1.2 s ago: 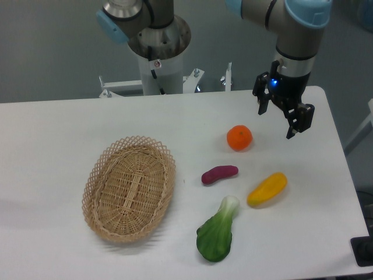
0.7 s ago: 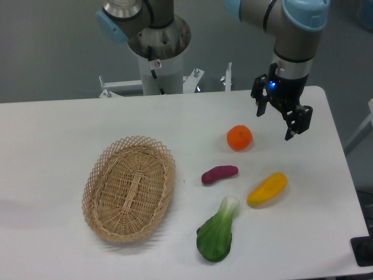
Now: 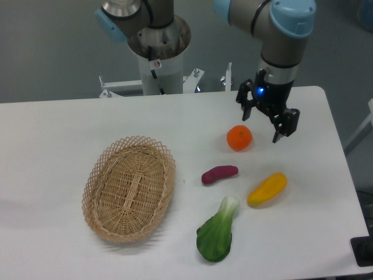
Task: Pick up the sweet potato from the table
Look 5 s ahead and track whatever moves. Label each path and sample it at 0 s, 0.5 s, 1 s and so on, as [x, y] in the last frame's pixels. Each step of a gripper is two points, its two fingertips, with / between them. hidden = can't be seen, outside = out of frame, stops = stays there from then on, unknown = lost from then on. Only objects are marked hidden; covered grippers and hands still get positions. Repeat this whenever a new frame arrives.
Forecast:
purple sweet potato: [220, 174] [220, 174] [220, 174] [220, 174] [220, 174] [220, 173] [221, 171] [233, 170] [255, 165] [273, 152] [278, 148]
gripper: [275, 139]/[247, 119] [240, 150]/[213, 131] [220, 161]/[198, 141] [220, 178]/[199, 159] [218, 181]/[199, 161] [215, 181]/[202, 167] [213, 179]/[206, 171] [222, 181]/[214, 173] [253, 176]/[242, 168] [275, 161]/[264, 153] [278, 158]/[266, 150]

